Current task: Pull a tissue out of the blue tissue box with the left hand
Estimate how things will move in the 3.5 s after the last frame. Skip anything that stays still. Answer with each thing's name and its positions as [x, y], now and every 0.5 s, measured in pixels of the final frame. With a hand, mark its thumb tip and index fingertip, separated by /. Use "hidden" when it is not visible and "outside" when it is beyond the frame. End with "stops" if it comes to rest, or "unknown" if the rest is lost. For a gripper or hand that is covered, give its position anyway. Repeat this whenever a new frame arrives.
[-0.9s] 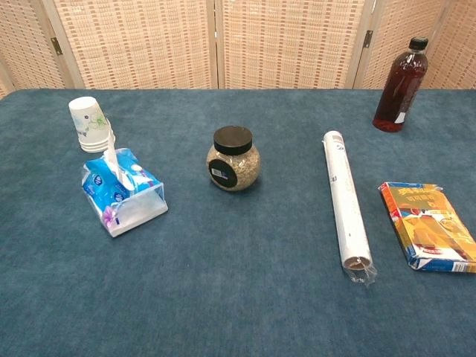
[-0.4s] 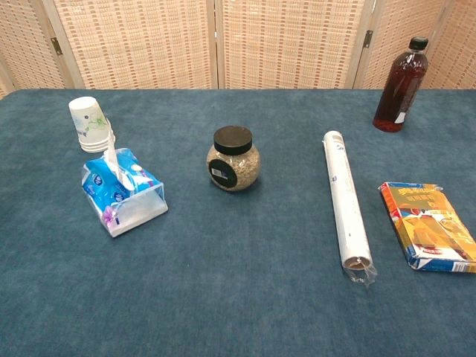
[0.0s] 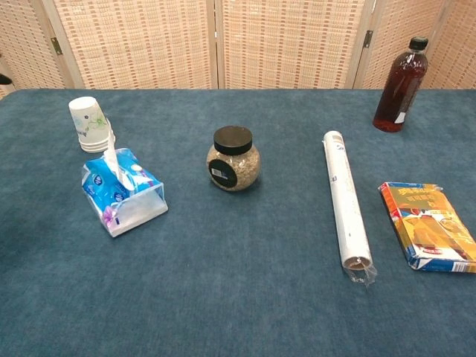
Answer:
white tissue: [115, 161] [115, 161] [118, 162] [117, 159] [110, 128] [70, 97] [28, 153] [3, 222]
left robot hand: [0, 138]/[12, 82] [87, 178]/[130, 132] [106, 172]/[133, 151] [109, 148]/[116, 146] [95, 97]/[106, 92] [27, 70]/[34, 67] outside outside

